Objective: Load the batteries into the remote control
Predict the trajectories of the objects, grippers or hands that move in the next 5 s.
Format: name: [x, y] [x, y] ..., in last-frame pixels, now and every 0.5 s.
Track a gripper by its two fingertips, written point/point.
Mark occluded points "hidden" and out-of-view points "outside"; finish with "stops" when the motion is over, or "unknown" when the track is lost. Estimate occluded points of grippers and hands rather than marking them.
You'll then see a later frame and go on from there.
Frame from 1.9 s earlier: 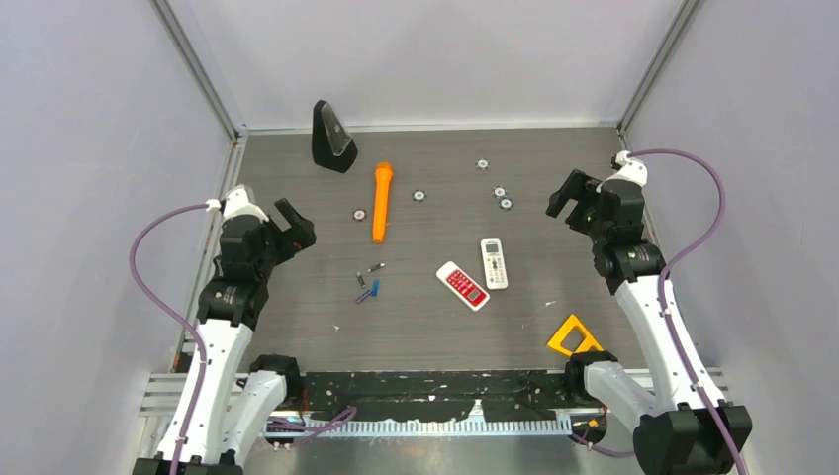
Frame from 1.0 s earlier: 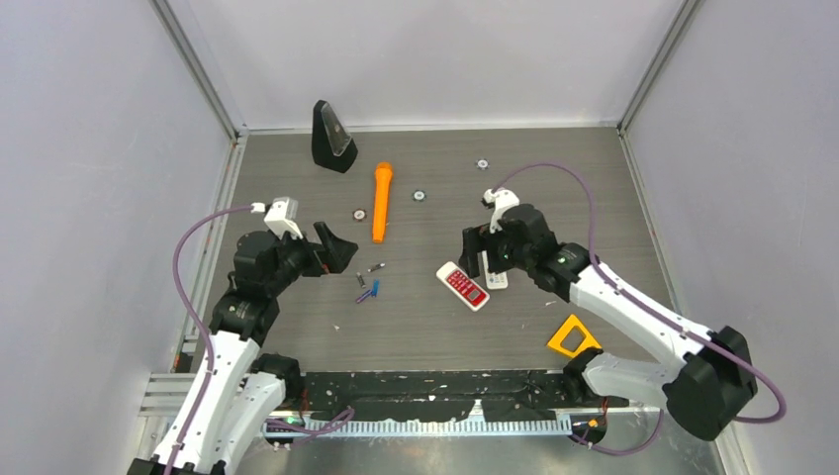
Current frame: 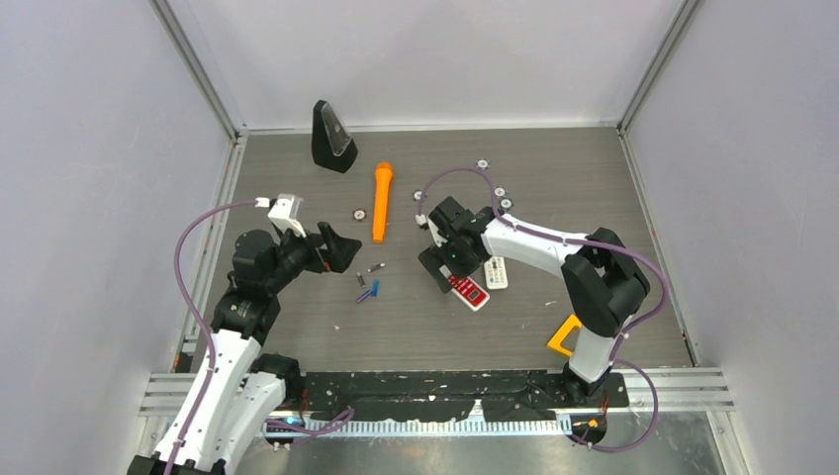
red and white remote control: [463, 285] [463, 285] [453, 276] [431, 260] [426, 256] [428, 250] [417, 238] [396, 252] [390, 269] [389, 268] [393, 263]
robot's left gripper: [328, 237]/[359, 241] [334, 233]/[365, 239] [345, 230]/[372, 236] [389, 241]/[405, 235] [406, 247]/[415, 238] [413, 239]/[415, 236] [400, 238]/[400, 232] [377, 248]/[377, 241] [371, 268]/[371, 261] [371, 268]/[371, 261] [366, 285]/[370, 239]
robot's right gripper: [445, 290]/[471, 269] [458, 307]/[479, 287] [453, 295]/[469, 281] [433, 280]/[447, 264] [426, 275]/[440, 258] [423, 270]/[443, 249] [433, 218]/[460, 196] [431, 250]/[451, 210] [418, 284]/[425, 241] [405, 279]/[407, 259] [408, 270]/[409, 261]

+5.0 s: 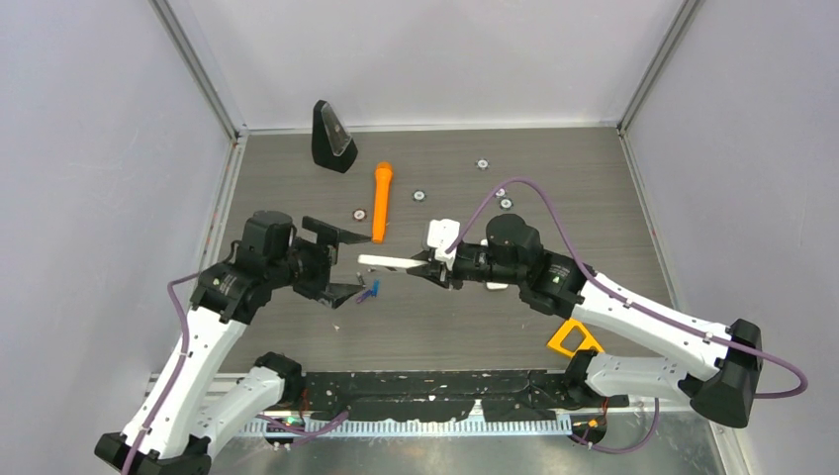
red and white remote control: [393, 262] [404, 279] [410, 294] [408, 297] [408, 287] [409, 240] [402, 188] [399, 183] [396, 211] [397, 230] [394, 218]
white battery cover: hidden hidden [435, 289] [434, 291] [433, 278] [424, 228] [400, 219] [399, 216] [405, 241] [410, 256] [413, 241]
robot's left gripper: [362, 284]/[368, 238] [351, 234]/[379, 241] [402, 253]/[407, 290] [416, 278]/[415, 300] [417, 291]/[416, 295] [411, 223]/[413, 226] [400, 177]/[401, 178] [396, 172]/[398, 176] [385, 182]/[396, 207] [407, 219]/[409, 227] [406, 222]/[407, 226]
robot's right gripper: [409, 269]/[410, 260] [420, 285]/[421, 277] [421, 290]/[421, 282] [420, 293]/[420, 285] [419, 289]/[421, 274] [434, 236]/[459, 213] [405, 212]/[420, 198] [402, 209]/[402, 207] [408, 240]/[407, 236] [412, 250]/[411, 246] [415, 246]/[415, 236]

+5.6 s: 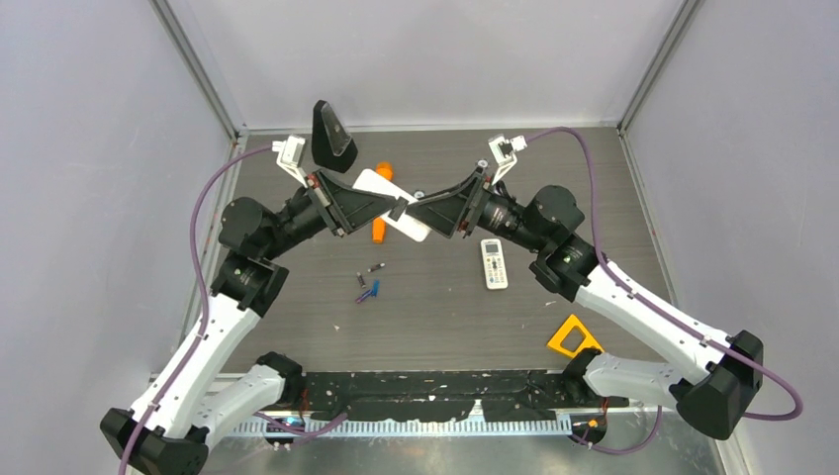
red and white remote control: [392, 205] [389, 200] [385, 198] [384, 201] [379, 196] [371, 203] [361, 216] [337, 231] [310, 239] [295, 250] [285, 252]
white battery cover: [416, 224] [413, 217] [410, 212] [410, 214] [407, 205] [413, 235] [420, 276] [425, 307] [426, 315] stops
robot's left gripper: [395, 197]/[395, 198] [388, 192]/[388, 192] [385, 189]/[386, 188] [381, 194]/[381, 192] [371, 187]/[372, 186] [369, 191]/[372, 190] [361, 211]/[365, 209] [338, 227]/[344, 225] [305, 232]/[311, 230] [294, 246]/[300, 244] [284, 246]/[290, 244]
robot's right gripper: [409, 205]/[417, 198] [410, 201]/[416, 200] [408, 201]/[408, 201] [408, 205]/[408, 206] [406, 202]/[410, 204] [411, 206]/[414, 209] [420, 225]/[420, 225] [422, 251]/[428, 251] [381, 281]/[396, 275] [365, 290]/[379, 285] [354, 279]/[365, 274]

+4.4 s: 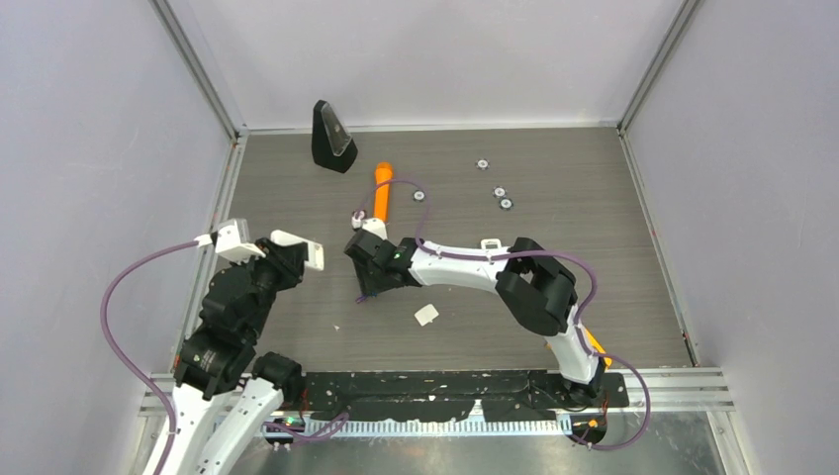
red and white remote control: [296, 249] [285, 252] [285, 253] [321, 243] [357, 220] [375, 196] stops
blue battery: hidden [375, 287] [375, 287] [394, 295] [402, 299] stops
robot's left gripper: [296, 245]/[302, 243] [284, 246]/[290, 244] [283, 248]/[290, 245] [313, 238]/[319, 237] [361, 212]/[364, 212] [373, 189]/[372, 187] [373, 183]/[370, 180] [372, 182]/[369, 179] [373, 184]/[370, 182] stops
robot's right gripper: [366, 288]/[381, 283] [355, 280]/[366, 275] [359, 277]/[360, 276] [393, 255]/[395, 254] [423, 197]/[424, 197] [413, 180]/[415, 180] [400, 179]/[402, 179] [399, 179]/[402, 179] [395, 181]/[405, 180] [399, 181]/[414, 181] [400, 175]/[434, 176]

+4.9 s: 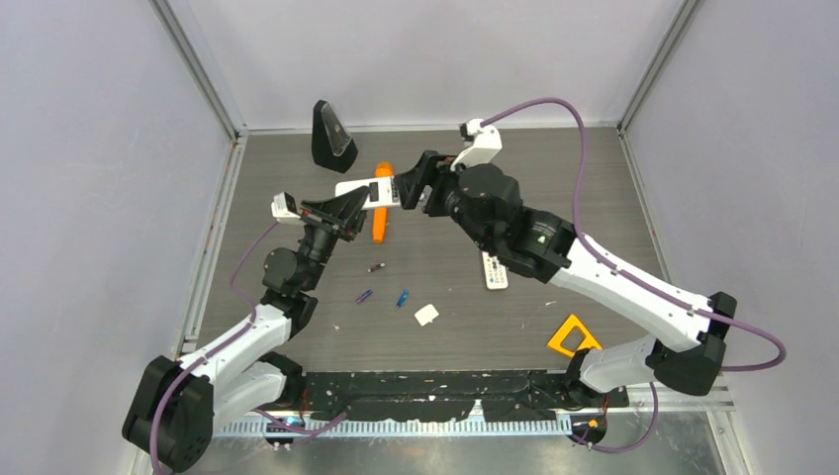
robot's right gripper: [398, 177]/[431, 177] [398, 174]/[427, 183] [390, 187]/[410, 205] [387, 191]/[403, 212] [388, 181]/[403, 204] [408, 183]/[428, 198] [416, 193]/[432, 199] [411, 200]/[425, 203] [406, 207]/[416, 208] [407, 203]/[422, 206] [398, 190]/[422, 201]

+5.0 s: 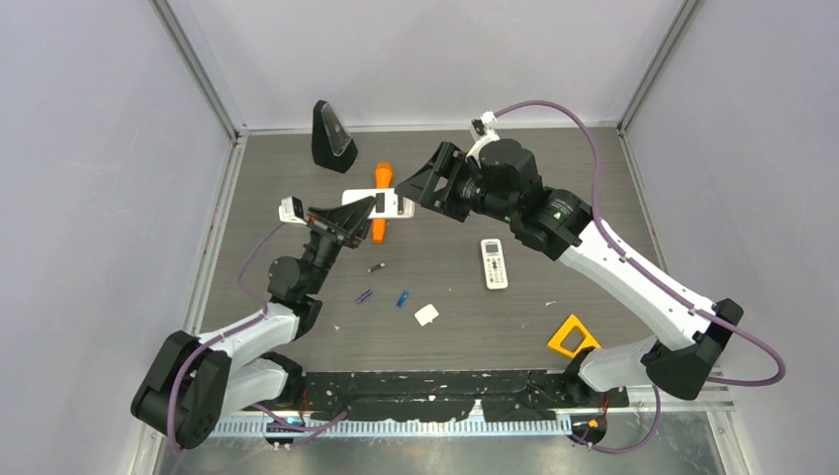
robot's right gripper: [398, 189]/[422, 201] [390, 187]/[408, 204] [392, 193]/[404, 209] [393, 192]/[402, 208] [392, 192]/[399, 207] [392, 196]/[397, 206] [392, 196]/[397, 206] [390, 195]/[402, 209] [388, 194]/[404, 208] [393, 198]/[397, 202] [387, 197]/[403, 206]

